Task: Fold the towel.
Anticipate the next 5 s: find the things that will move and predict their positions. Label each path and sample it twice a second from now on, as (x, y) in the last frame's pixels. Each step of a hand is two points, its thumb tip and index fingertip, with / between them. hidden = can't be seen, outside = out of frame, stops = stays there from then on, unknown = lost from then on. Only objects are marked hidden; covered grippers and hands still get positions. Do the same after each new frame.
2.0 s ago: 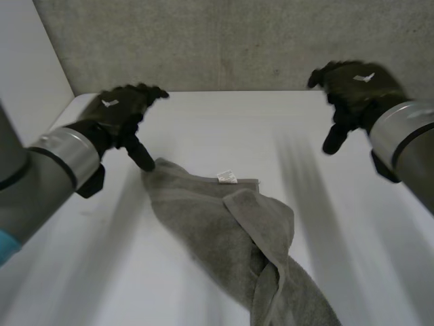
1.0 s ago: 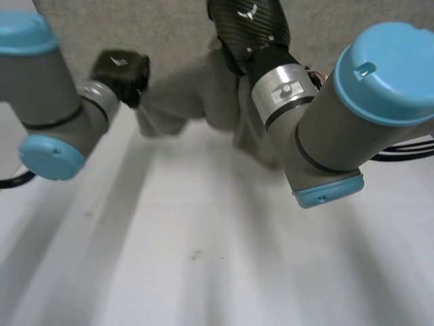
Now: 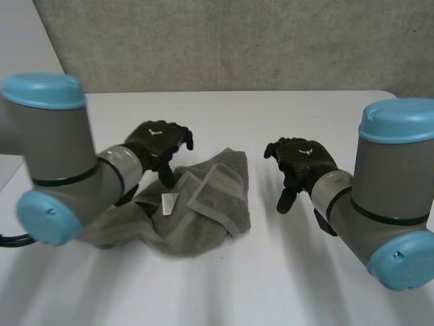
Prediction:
grey towel: (180, 207) (180, 207) (184, 200) (201, 166) (219, 131) (221, 147) (219, 176) (217, 200) (217, 201) (217, 201) (212, 195)
left robot hand: (170, 185)/(190, 147) (182, 192)/(199, 166) (172, 173)/(187, 153) (138, 124)/(152, 109) (104, 76)/(116, 65) (99, 119)/(120, 94) (101, 186)/(134, 143) (116, 229)/(156, 175) (186, 181)/(210, 144) (199, 179)/(213, 165) (189, 158)/(201, 141)
right robot hand: (282, 210)/(267, 156) (268, 214)/(253, 160) (234, 195)/(223, 149) (275, 137)/(264, 105) (316, 79)/(305, 60) (337, 106)/(322, 87) (353, 154)/(334, 132) (364, 193)/(342, 167) (356, 197)/(335, 167) (357, 194)/(337, 165) (359, 182)/(340, 156)

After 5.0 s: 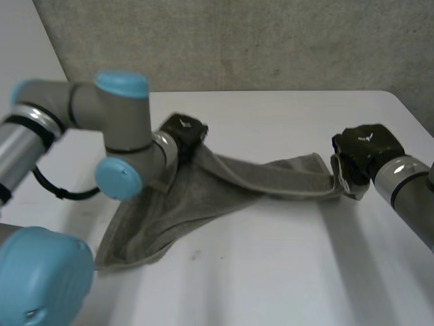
grey towel: (212, 195) (212, 205) (196, 60) (212, 151) (220, 183) (224, 179) (234, 182) (243, 194) (241, 186) (241, 172) (246, 186)
left robot hand: (189, 158)/(201, 141) (128, 197)/(146, 175) (91, 43)/(106, 32) (125, 171)/(145, 152) (123, 218)/(142, 196) (113, 216)/(131, 191) (111, 198)/(132, 173) (109, 183)/(128, 162) (104, 180)/(122, 160) (102, 198)/(122, 173) (86, 185)/(107, 162)
right robot hand: (359, 182)/(340, 156) (344, 198)/(315, 174) (347, 50)/(333, 35) (334, 167)/(317, 146) (341, 212)/(322, 185) (354, 217)/(334, 178) (358, 218)/(337, 164) (353, 242)/(329, 184) (368, 249)/(344, 200) (400, 195)/(383, 166) (414, 146)/(395, 120)

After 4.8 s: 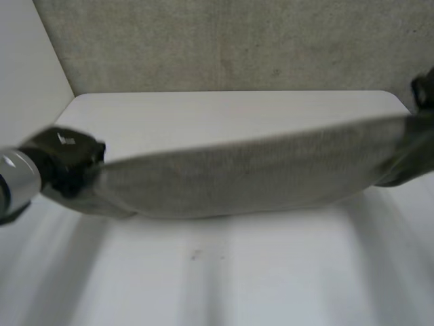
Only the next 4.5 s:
grey towel: (248, 173) (243, 205) (234, 148) (235, 171) (239, 196) (240, 189) (239, 187) (244, 188) (248, 192) (250, 196)
left robot hand: (76, 192)/(98, 168) (100, 173)/(121, 152) (108, 145)/(122, 129) (83, 199)/(104, 176) (103, 196)/(121, 176) (132, 161)/(147, 137) (125, 169)/(147, 127) (120, 178)/(146, 128) (118, 181)/(144, 130) (112, 185)/(139, 132)
right robot hand: (431, 129)/(418, 102) (389, 171)/(362, 148) (359, 152)/(342, 128) (381, 196)/(352, 168) (374, 196)/(351, 173) (353, 159)/(340, 130) (370, 192)/(353, 158) (390, 212)/(375, 185) (331, 211)/(317, 186) (225, 220)/(205, 191)

